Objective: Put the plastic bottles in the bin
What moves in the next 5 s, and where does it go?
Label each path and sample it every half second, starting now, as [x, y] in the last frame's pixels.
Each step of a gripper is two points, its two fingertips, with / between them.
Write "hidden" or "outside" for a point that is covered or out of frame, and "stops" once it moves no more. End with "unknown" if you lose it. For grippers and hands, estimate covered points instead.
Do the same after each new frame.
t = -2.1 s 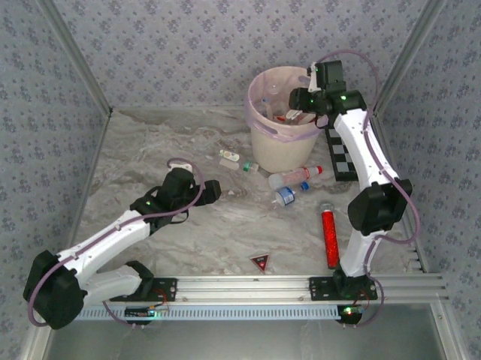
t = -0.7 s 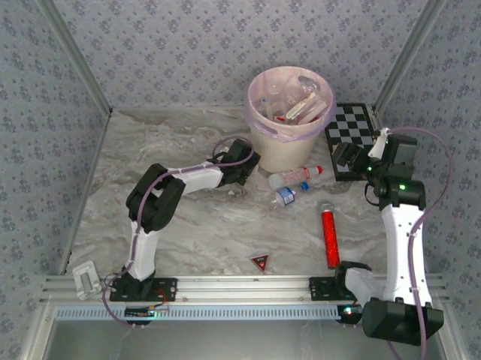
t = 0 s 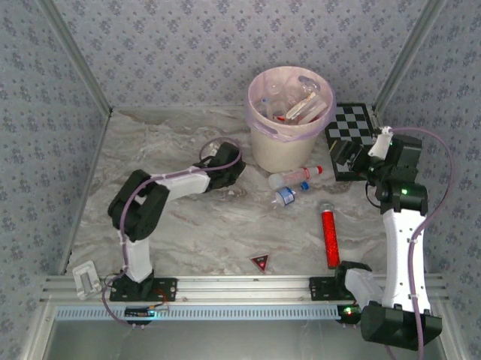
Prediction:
clear bottle with green cap: [218, 154] [221, 148] [230, 170] [253, 135] [291, 88] [306, 66] [294, 71] [290, 78] [287, 86] [286, 92] [285, 97]
clear bottle with blue cap: [286, 195] [286, 195] [286, 195] [286, 195] [286, 195] [286, 195] [286, 195] [289, 199] [293, 203] [296, 207] [296, 207]
robot's left gripper: [236, 173]/[240, 166] [223, 169]/[232, 169] [226, 185]/[233, 191] [227, 184]/[237, 193] [210, 178]/[232, 191] [205, 180]/[229, 189] [204, 187]/[228, 194] [206, 188]/[229, 194] [207, 186]/[230, 193] stops
robot's right gripper: [335, 146]/[357, 157] [269, 137]/[285, 132] [229, 155]/[245, 144] [234, 154]/[241, 149] [291, 80]/[307, 75] [307, 43]/[326, 42] [290, 63]/[305, 61] [274, 82]/[287, 82] [270, 84]/[291, 86] [279, 73]/[287, 73] [270, 84]/[282, 84]

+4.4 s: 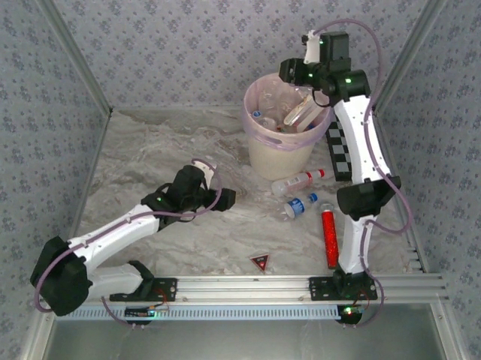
clear bottle with green cap: [286, 92] [285, 96] [285, 101] stops
clear bottle with blue cap: [296, 207] [296, 207] [296, 207] [296, 207] [297, 206] [294, 204] [278, 189] [263, 172] [253, 158] [251, 137] [275, 104]
robot's left gripper: [209, 187]/[233, 193] [210, 186]/[233, 192] [230, 188]/[251, 200] [276, 199]/[292, 218] [273, 206]/[285, 221] [270, 208]/[279, 219] [258, 196]/[268, 205] [228, 186]/[239, 192] [230, 173]/[240, 175] [235, 174]/[246, 176] [214, 171]/[234, 175]
robot's right gripper: [282, 70]/[294, 71] [270, 86]/[279, 87] [300, 79]/[329, 82] [331, 132]/[355, 145] [339, 137]/[362, 151] [337, 138]/[359, 152] [326, 142]/[345, 154] [276, 162]/[288, 160] [243, 163]/[255, 159] [243, 152]/[250, 149] [286, 93]/[298, 90]

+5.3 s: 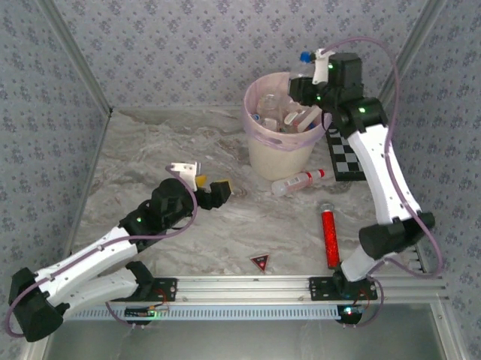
cream bin with pink liner: [286, 124] [286, 124] [286, 124] [279, 123] [246, 131] [238, 133] stops
clear bottle with blue cap: [301, 81] [296, 97] [290, 113] [280, 111] [246, 117] [238, 118] stops
clear bottle with red cap: [296, 182] [296, 182] [296, 182] [296, 181] [294, 177] [293, 176] [294, 178] [293, 176] [300, 155] [309, 129] [317, 103]
robot's left gripper: [206, 178]/[228, 181] [204, 181]/[226, 184] [207, 181]/[229, 184] [207, 181]/[230, 184] [202, 182]/[225, 185] [200, 183]/[224, 185] [201, 178]/[225, 181] [193, 170]/[216, 167] [167, 161]/[188, 152] [175, 139]/[197, 130] [179, 138]/[201, 130]
robot's right gripper: [295, 84]/[307, 83] [278, 100]/[302, 100] [289, 91]/[305, 91] [278, 100]/[288, 101] [235, 107]/[244, 107] [248, 91]/[270, 92] [326, 124]/[346, 134] [301, 168]/[315, 184] [293, 162]/[301, 175] [308, 154]/[313, 162] [320, 93]/[329, 97]

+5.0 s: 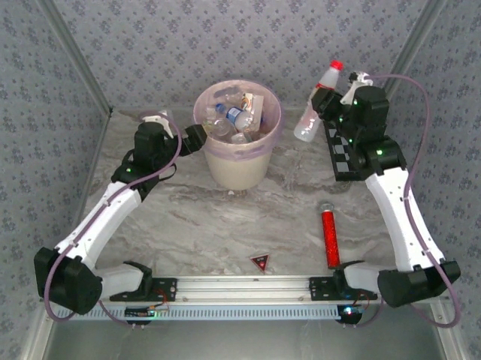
clear bottle with red cap: [317, 103] [272, 97] [260, 106] [264, 114] [272, 117] stops
robot's left gripper: [179, 138]/[201, 130] [181, 138]/[203, 130] [182, 138]/[203, 130] [182, 138]/[204, 130] [182, 138]/[204, 130] [183, 140]/[205, 132] [174, 133]/[199, 128] [131, 159]/[161, 154] [116, 188]/[144, 180] [128, 178]/[154, 173] [134, 173]/[159, 169]
robot's right gripper: [319, 92]/[328, 96] [265, 82]/[274, 81] [257, 100]/[266, 99] [246, 110]/[270, 111] [268, 81]/[285, 81] [263, 96]/[275, 96] [293, 91]/[316, 94] [317, 151]/[346, 154] [321, 175]/[348, 178] [316, 172]/[343, 172] [323, 174]/[349, 175]

